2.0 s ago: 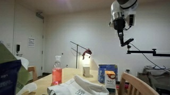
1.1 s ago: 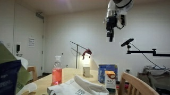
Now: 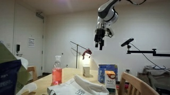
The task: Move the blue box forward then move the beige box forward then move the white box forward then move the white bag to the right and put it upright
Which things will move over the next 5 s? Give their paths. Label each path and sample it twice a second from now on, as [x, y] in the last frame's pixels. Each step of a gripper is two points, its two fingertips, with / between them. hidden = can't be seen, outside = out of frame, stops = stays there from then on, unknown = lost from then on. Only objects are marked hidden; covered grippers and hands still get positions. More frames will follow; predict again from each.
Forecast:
gripper: [100, 50]/[97, 48] [100, 52]/[96, 50] [94, 53]/[90, 52] [89, 56]/[85, 56] [86, 58]/[80, 55] [86, 60]/[81, 57] [87, 65]/[82, 62] [89, 76]/[83, 73] [89, 79]/[83, 76] [88, 76]/[82, 73] [87, 72]/[81, 69]

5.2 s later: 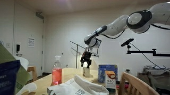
blue Swiss Miss box: [108, 74] [108, 74] [108, 74] [108, 74] [108, 74] [108, 74] [107, 74] [104, 72] [101, 71] [91, 66] [90, 66]
gripper: [88, 68]/[82, 67] [91, 56]/[86, 57] [99, 55]/[97, 57] [107, 56]/[110, 58] [109, 61]/[114, 63] [105, 67]/[108, 71] [102, 69]/[103, 72] [100, 69]/[100, 70] [95, 67]/[95, 67] [87, 60]/[86, 60] [86, 59]/[86, 59]

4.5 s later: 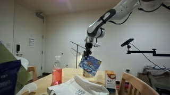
blue Swiss Miss box: [90, 65] [90, 66] [88, 66] [84, 65] [80, 64] [79, 65] [78, 66] [77, 67] [74, 69] [73, 71] [73, 71]
gripper: [86, 59]/[86, 59] [86, 59]/[86, 60] [85, 60]/[84, 60] [81, 60]/[81, 60] [78, 58]/[78, 58] [76, 58]/[76, 58] [77, 61]/[77, 61] [77, 60]/[76, 61] [79, 61]/[76, 62] [78, 58]/[75, 59] [77, 60]/[76, 60]

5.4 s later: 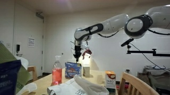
gripper: [77, 61]/[77, 61] [77, 61]/[77, 61] [77, 61]/[77, 61] [75, 64]/[75, 64] [76, 58]/[76, 58] [77, 57]/[77, 57] [77, 57]/[77, 57] [77, 59]/[77, 59] [78, 63]/[78, 63] [77, 63]/[77, 63] [79, 60]/[79, 60]

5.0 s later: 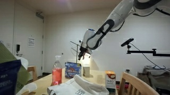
blue Swiss Miss box: [73, 71] [73, 71] [73, 71] [73, 71] [73, 71] [73, 71] [73, 71] [72, 70] [69, 70] [68, 70] [68, 70]
gripper: [79, 60]/[79, 60] [84, 59]/[84, 59] [84, 59]/[84, 59] [84, 64]/[84, 64] [84, 67]/[84, 67] [84, 68]/[84, 68] [83, 68]/[83, 68] [80, 67]/[80, 67] [78, 67]/[78, 67] [76, 65]/[76, 65] [76, 65]/[76, 65]

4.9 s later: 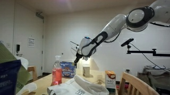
gripper: [75, 65]/[75, 65] [77, 64]/[77, 64] [79, 65]/[79, 65] [82, 70]/[82, 71] [84, 71]/[84, 71] [84, 69]/[83, 71] [86, 65]/[84, 69] [88, 61]/[86, 66] [90, 65]/[88, 69] [92, 69]/[91, 70] [93, 71]/[93, 71]

